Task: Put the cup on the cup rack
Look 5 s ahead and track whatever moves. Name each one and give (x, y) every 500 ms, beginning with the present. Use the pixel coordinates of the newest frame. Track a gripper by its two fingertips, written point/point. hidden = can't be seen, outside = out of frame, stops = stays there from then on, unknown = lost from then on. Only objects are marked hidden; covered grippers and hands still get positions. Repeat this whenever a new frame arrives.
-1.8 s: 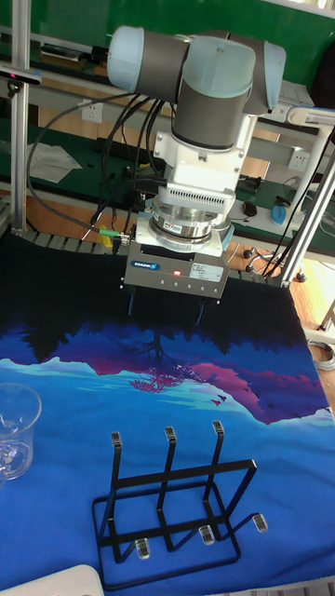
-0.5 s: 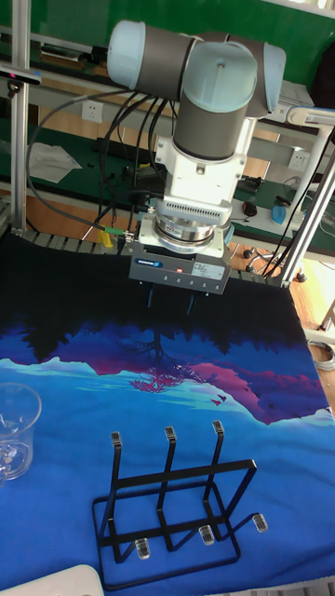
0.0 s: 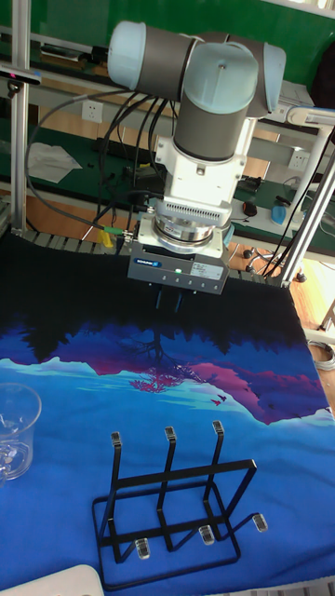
robot gripper: (158, 308)/(176, 311) (162, 309)/(170, 311) (164, 311)/(168, 312) (165, 312)/(169, 313) (164, 312)/(169, 313) (164, 313)/(168, 313) (163, 313)/(167, 314) (162, 314)/(166, 315) (160, 316)/(165, 317) stops

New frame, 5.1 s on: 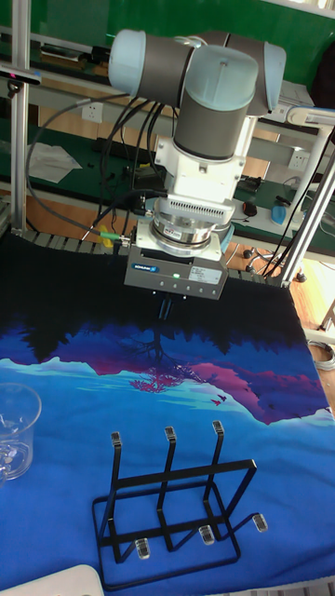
robot gripper: (160, 318)/(164, 319) (162, 319)/(166, 320) (162, 319)/(166, 320) (163, 320)/(167, 320) (161, 319)/(166, 320) (162, 319)/(166, 320) (163, 318)/(167, 319) (164, 317)/(169, 318) (166, 319)/(170, 319) (168, 320)/(172, 321) (168, 322)/(172, 322)

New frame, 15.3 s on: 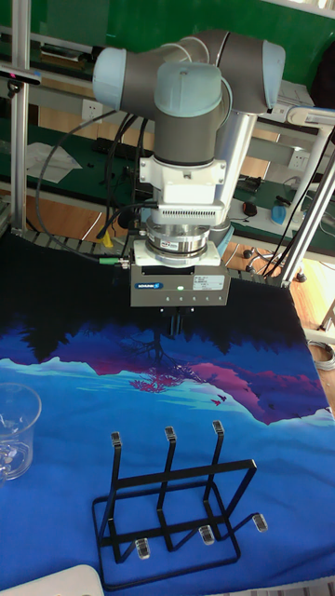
robot gripper: (172, 334)/(176, 334) (169, 335)/(173, 335) (169, 335)/(173, 335) (169, 336)/(173, 336) (169, 338)/(173, 338) (167, 338)/(171, 338) (165, 338)/(169, 338) stops

